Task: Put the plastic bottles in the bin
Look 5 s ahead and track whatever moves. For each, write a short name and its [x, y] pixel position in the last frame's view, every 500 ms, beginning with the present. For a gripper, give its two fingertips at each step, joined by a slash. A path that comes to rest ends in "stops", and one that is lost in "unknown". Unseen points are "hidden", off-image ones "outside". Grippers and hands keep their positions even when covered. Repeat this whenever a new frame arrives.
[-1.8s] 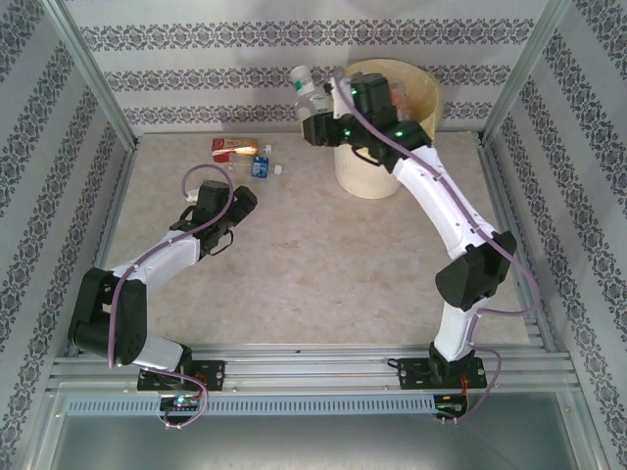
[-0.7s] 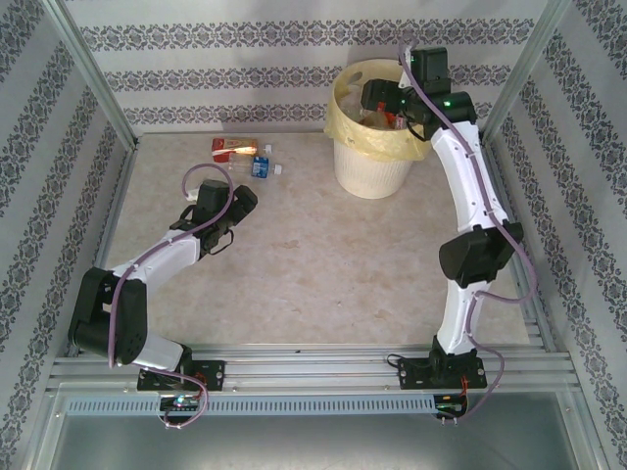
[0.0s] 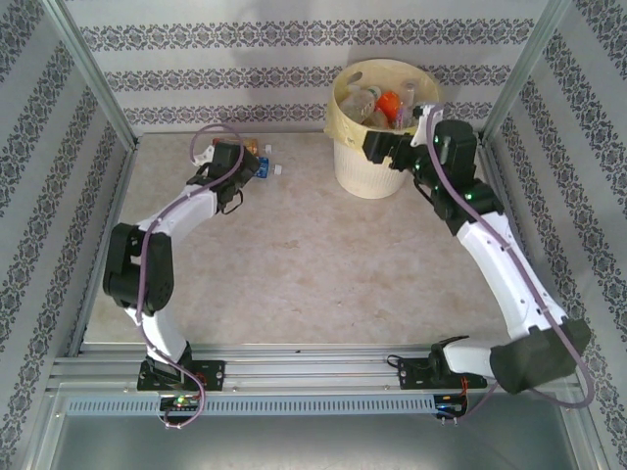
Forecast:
clear bottle with blue label: [254, 166] [254, 166] [258, 164] [261, 177] [272, 182] [298, 186] [317, 189] [325, 190] [339, 166] [381, 108] [399, 84]
robot's left gripper: [225, 187]/[247, 163] [229, 180]/[244, 154] [233, 172]/[243, 153] [237, 179]/[247, 163] [243, 180]/[255, 167] [286, 162]/[298, 158] [311, 161]/[322, 161] [316, 163]/[328, 162] [309, 151]/[328, 146] [261, 150]/[287, 138] [242, 166]/[270, 149]
robot's right gripper: [370, 134]/[403, 136] [379, 146]/[415, 145] [387, 154]/[425, 154] [380, 159]/[417, 158] [347, 170]/[380, 165] [313, 183]/[338, 176] [302, 200]/[326, 193] [310, 199]/[327, 194] [319, 185]/[336, 180] [367, 112]/[388, 112] [391, 82]/[412, 85]

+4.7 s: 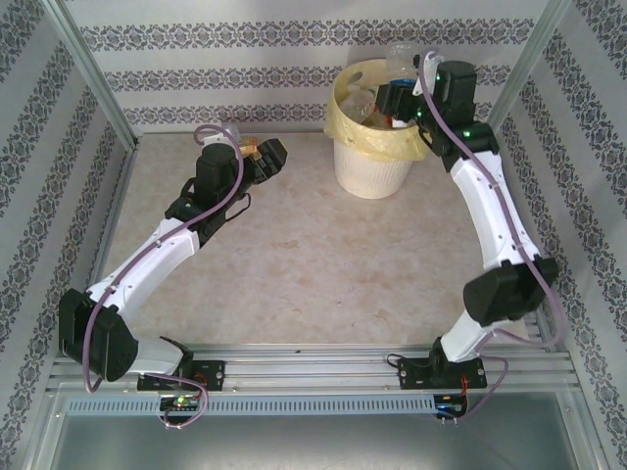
clear bottle with blue label: [402, 80] [397, 86] [392, 92] stops
bottle with red and gold label: [239, 150] [239, 150] [239, 150] [239, 150] [239, 150] [239, 150] [240, 150] [241, 151] [245, 167] [249, 187] [252, 187]
robot's left gripper: [252, 161]/[279, 146] [240, 168]/[268, 151] [234, 168]/[262, 151] [234, 180]/[262, 161] [232, 186]/[257, 164] [236, 171]/[256, 146] [230, 132]/[256, 117] [226, 131]/[250, 118] [232, 160]/[258, 148] [239, 181]/[269, 174] [230, 191]/[261, 190]
robot's right gripper: [383, 91]/[405, 93] [387, 81]/[408, 85] [385, 77]/[416, 83] [394, 83]/[430, 90] [397, 115]/[430, 125] [400, 136]/[433, 143] [403, 138]/[438, 144] [403, 143]/[439, 148] stops

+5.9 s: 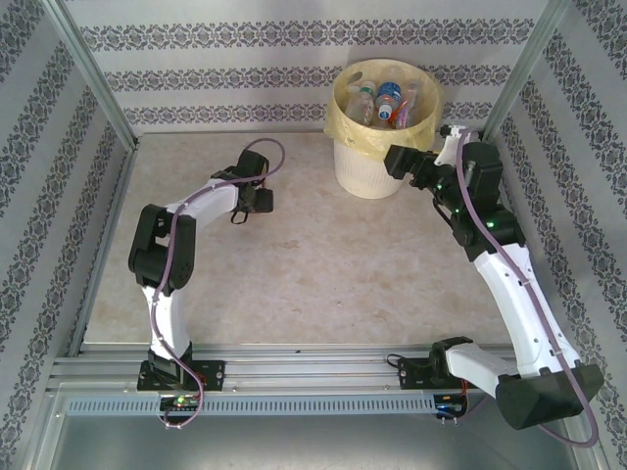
bottle with red and gold label: [258, 187] [292, 181] [326, 175] [356, 158] [380, 125] [403, 92] [409, 93] [412, 103] [412, 105] [408, 103] [406, 102]
robot's left gripper: [245, 204]/[265, 204] [294, 179]/[314, 186] [322, 182]/[338, 193] [333, 187]/[347, 201] [324, 175]/[348, 195] [268, 158]/[304, 165] [254, 160]/[292, 164] [247, 160]/[286, 161] [247, 164]/[285, 165] [245, 165]/[283, 166] [248, 170]/[285, 170]
robot's right gripper: [392, 148]/[425, 154] [365, 151]/[391, 162] [341, 147]/[361, 158] [338, 148]/[351, 156] [351, 138]/[366, 145] [403, 61]/[422, 69] [404, 73]/[425, 80] [403, 89]/[432, 100] [417, 85]/[453, 96] [395, 80]/[425, 91] [390, 87]/[418, 97]

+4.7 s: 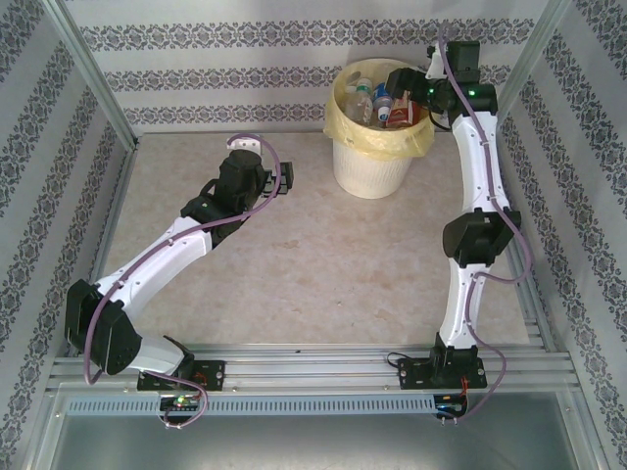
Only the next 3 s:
robot's left gripper: [245, 166]/[283, 166] [248, 172]/[285, 172] [222, 172]/[261, 168] [187, 202]/[227, 202] [176, 225]/[212, 224] [185, 220]/[219, 220] [177, 223]/[211, 221]
robot's right gripper: [390, 86]/[418, 97] [389, 86]/[419, 96] [409, 98]/[445, 108] [436, 171]/[472, 186] [423, 219]/[456, 228] [410, 216]/[444, 219] [411, 215]/[444, 218]

